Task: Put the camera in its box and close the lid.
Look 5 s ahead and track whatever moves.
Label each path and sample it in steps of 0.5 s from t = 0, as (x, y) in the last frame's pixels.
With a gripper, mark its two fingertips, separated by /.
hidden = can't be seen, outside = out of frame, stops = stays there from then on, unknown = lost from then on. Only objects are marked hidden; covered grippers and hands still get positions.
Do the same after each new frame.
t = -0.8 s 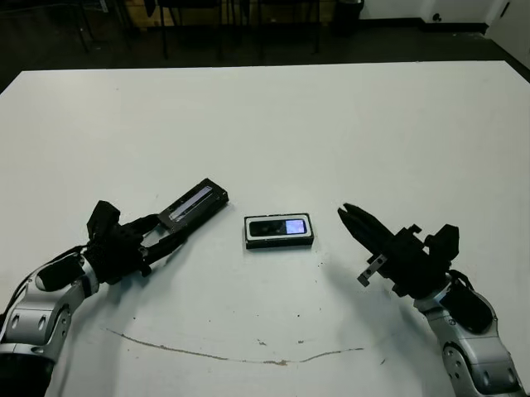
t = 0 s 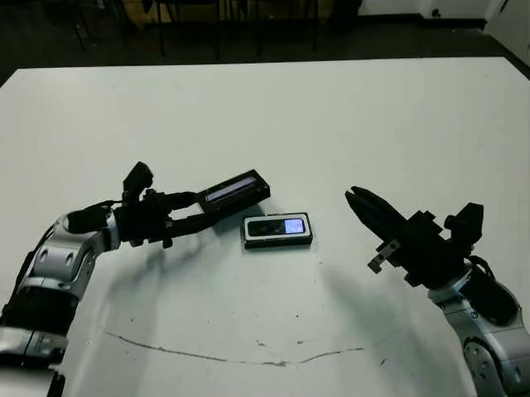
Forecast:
black box lid with label: (234, 195) (239, 196) (244, 198) (253, 208) (260, 215) (265, 219) (268, 219) (271, 219) (272, 219) (280, 222) (285, 226)
left gripper: (204, 196)/(219, 217) (209, 196)/(221, 217) (213, 196)/(223, 218) (223, 203)/(229, 226) (229, 211)/(238, 233) (234, 213)/(244, 237) (237, 215)/(246, 240) (239, 218)/(248, 244) (240, 218)/(249, 244) (248, 216)/(255, 243) (254, 216)/(261, 242)
right gripper: (345, 192)/(351, 187) (347, 196)/(353, 191) (349, 201)/(355, 196) (350, 201)/(357, 196) (353, 196)/(359, 190) (359, 194)/(364, 189) stops

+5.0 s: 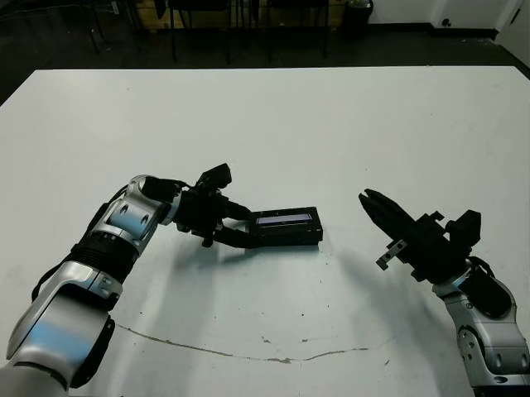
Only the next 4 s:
left gripper: (254, 216)/(261, 242) (253, 215)/(258, 244) (253, 203)/(253, 248) (203, 216)/(212, 269) (186, 184)/(212, 215) (219, 173)/(246, 183) (271, 196)/(282, 198) (280, 202)/(289, 203) (220, 161)/(227, 163)
right gripper: (359, 194)/(364, 189) (356, 196)/(363, 191) (356, 195)/(363, 189) (356, 196)/(362, 191) (352, 196)/(359, 191) (355, 193)/(362, 188) (364, 187)/(371, 183) stops

